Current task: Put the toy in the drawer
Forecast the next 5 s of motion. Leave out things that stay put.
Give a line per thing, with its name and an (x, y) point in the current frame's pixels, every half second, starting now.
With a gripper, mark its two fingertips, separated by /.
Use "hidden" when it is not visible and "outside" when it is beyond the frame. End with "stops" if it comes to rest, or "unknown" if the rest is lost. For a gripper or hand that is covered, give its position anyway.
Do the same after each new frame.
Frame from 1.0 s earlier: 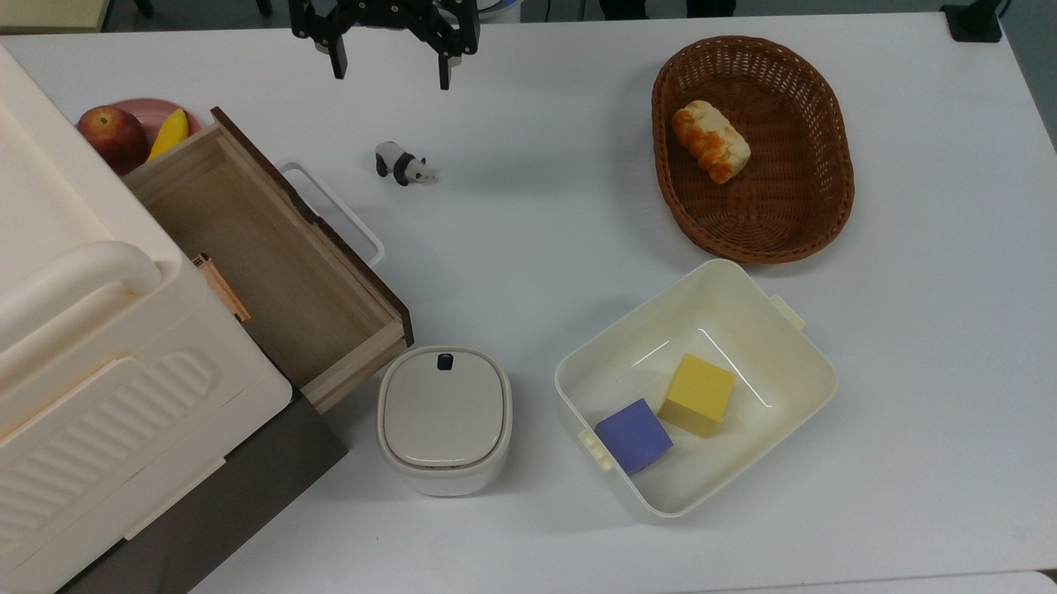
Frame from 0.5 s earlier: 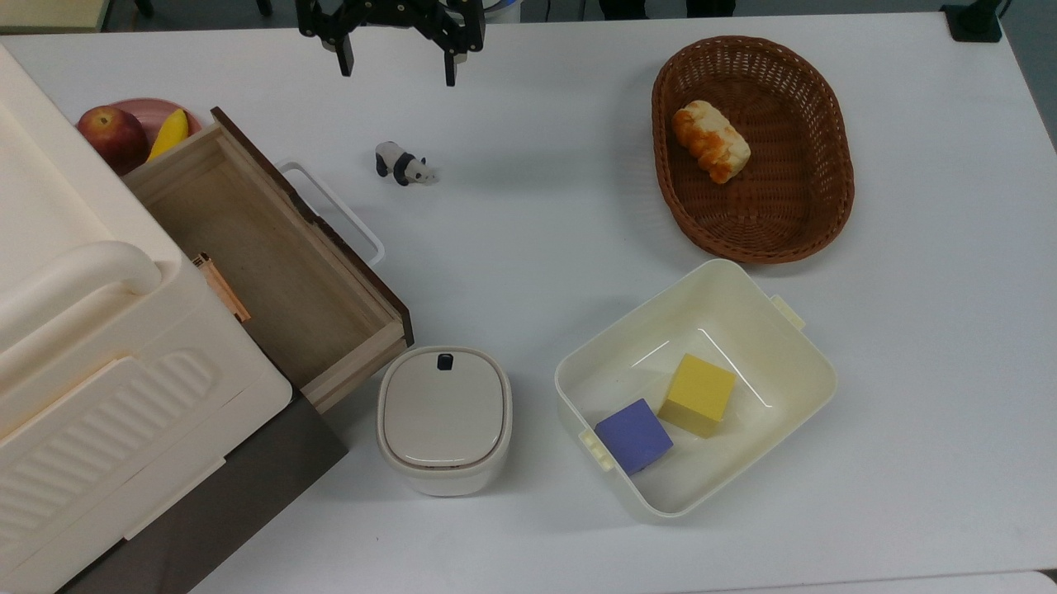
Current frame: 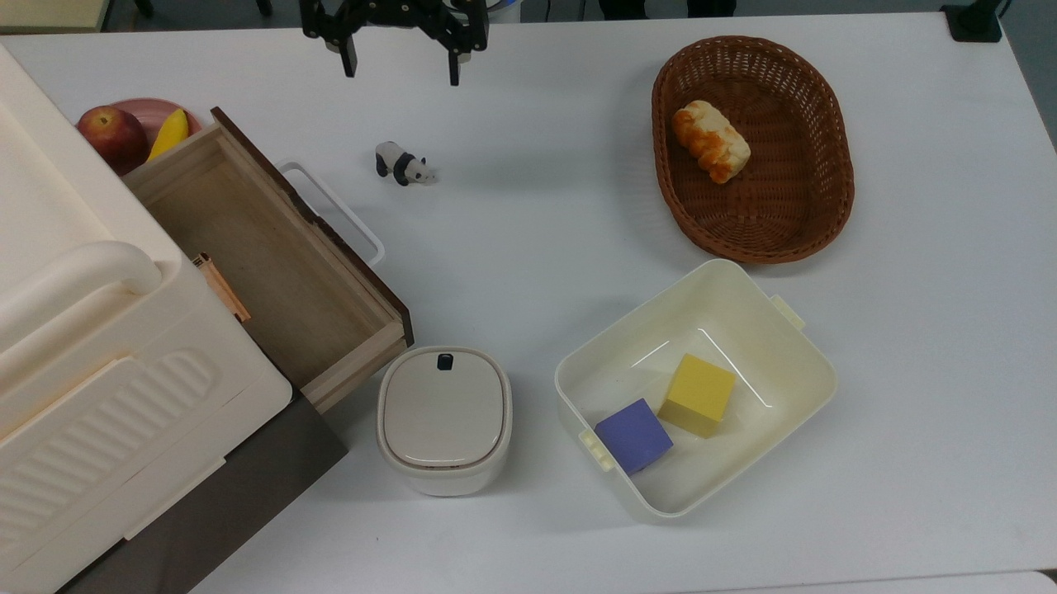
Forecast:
black and white toy panda: (401, 163) (401, 163) (401, 163) (401, 163) (401, 163) (401, 163) (401, 165) (401, 168) (409, 177) (447, 164) (404, 154)
gripper: (355, 71)/(450, 77) (397, 89)/(468, 50) (405, 134)/(460, 92) (374, 144)/(425, 104) (366, 164)/(412, 123) (369, 173)/(411, 133) (378, 166)/(395, 150) (378, 167)/(395, 151) (381, 179)/(399, 163) (419, 163)/(440, 146) (371, 151)/(399, 136)

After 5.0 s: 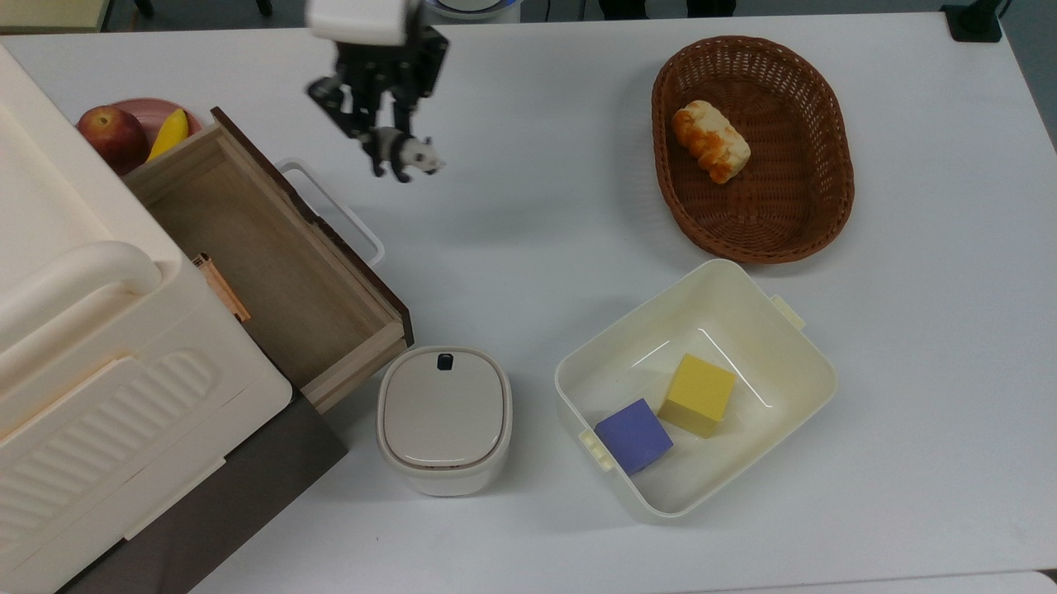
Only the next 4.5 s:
black and white toy panda: (403, 153) (255, 174) (218, 202) (230, 218) (244, 225) (265, 234) (274, 238) stops
gripper: (368, 151)/(396, 135) (227, 168)/(262, 157) (181, 195)/(215, 186) (203, 211)/(236, 201) (213, 216)/(245, 205) (223, 222)/(274, 207) (230, 224)/(285, 209) (255, 214)/(293, 204) (380, 116)/(459, 109) (417, 82)/(510, 97)

